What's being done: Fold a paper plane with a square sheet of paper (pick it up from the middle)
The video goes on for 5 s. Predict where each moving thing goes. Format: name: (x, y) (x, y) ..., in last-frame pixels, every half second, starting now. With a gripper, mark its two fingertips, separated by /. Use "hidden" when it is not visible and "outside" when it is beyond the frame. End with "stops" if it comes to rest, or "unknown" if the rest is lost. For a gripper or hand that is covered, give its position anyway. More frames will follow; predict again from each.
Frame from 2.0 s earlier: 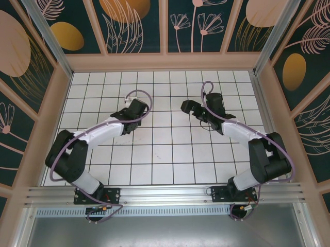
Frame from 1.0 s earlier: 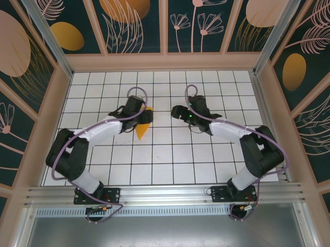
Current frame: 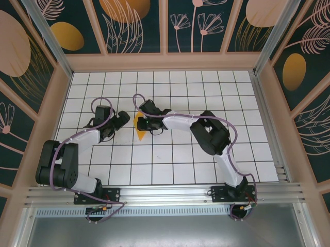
orange paper: (143, 122) (154, 125) (161, 127) (162, 127) (163, 127) (163, 127) (163, 127) (163, 127) (163, 126) stops
robot's left gripper: (115, 128)/(126, 117) (117, 127)/(128, 117) (117, 127)/(129, 117) (122, 127)/(132, 118) (136, 128)/(144, 122) (150, 134)/(154, 129) (153, 132)/(157, 128) (154, 130)/(158, 126) (156, 129)/(156, 129) (154, 127)/(155, 126) (154, 127)/(154, 126)
robot's right gripper: (140, 127)/(141, 127) (154, 133)/(156, 132) (160, 126)/(163, 126) (158, 128)/(162, 127) (164, 129)/(167, 129) (165, 128)/(168, 129) (165, 128)/(168, 129) (165, 128)/(168, 129) (165, 127)/(169, 128) (164, 127)/(169, 125) (159, 136)/(165, 132)

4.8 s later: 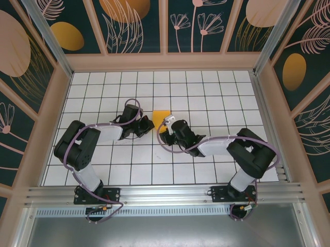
orange paper: (162, 124) (162, 124) (162, 125) (161, 125) (161, 125) (163, 125) (166, 124) (168, 124) stops
robot's left gripper: (154, 127)/(154, 127) (154, 127)/(154, 127) (154, 125)/(155, 125) (154, 126)/(155, 125) (153, 125)/(155, 123) (145, 121)/(151, 115) (148, 121)/(153, 116) (156, 123)/(160, 120) (161, 120)/(164, 118) (165, 121)/(168, 118) (166, 122)/(169, 120)
robot's right gripper: (162, 133)/(167, 129) (159, 135)/(164, 131) (160, 132)/(163, 130) (159, 130)/(161, 128) (161, 129)/(161, 129) (164, 130)/(164, 130) (166, 127)/(166, 127) (170, 127)/(170, 127) (173, 126)/(173, 126) stops

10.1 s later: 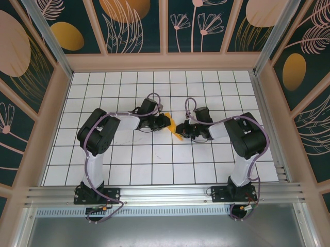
robot's right gripper: (175, 132)/(175, 132) (176, 133)/(177, 134) (178, 135)/(178, 135) (178, 135)/(180, 136) (180, 136)/(180, 136) (179, 136)/(181, 136) (180, 137)/(181, 138) (181, 138)/(181, 138) (182, 138)/(183, 138) (182, 136)/(185, 136) (172, 128)/(173, 128)

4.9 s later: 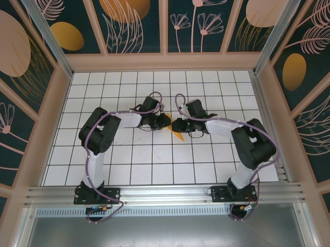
robot's left gripper: (168, 126)/(170, 125) (168, 126)/(170, 125) (168, 126)/(170, 125) (168, 126)/(170, 125) (168, 126)/(170, 125) (168, 126)/(170, 125) (168, 126)/(170, 125) (168, 126)/(170, 125) (166, 122)/(168, 121) (160, 116)/(163, 115) (153, 111)/(156, 110)
robot's right gripper: (172, 128)/(175, 128) (172, 131)/(174, 131) (173, 131)/(174, 131) (175, 137)/(176, 137) (176, 137)/(176, 138) (180, 140)/(180, 140) (177, 130)/(178, 130) (173, 132)/(174, 132) stops

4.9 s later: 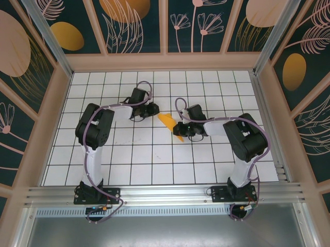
robot's left gripper: (155, 112)/(158, 111) (152, 113)/(154, 112) (166, 121)/(167, 121) (166, 122)/(167, 121) (166, 121)/(167, 121) (166, 121)/(167, 121) (164, 113)/(167, 112) (168, 123)/(170, 123) stops
robot's right gripper: (174, 133)/(174, 133) (174, 133)/(174, 133) (174, 133)/(174, 133) (174, 132)/(174, 133) (176, 135)/(176, 135) (178, 138)/(178, 138) (175, 135)/(175, 135) (173, 132)/(173, 132) (175, 132)/(175, 132) (179, 140)/(179, 140) (181, 141)/(182, 141)

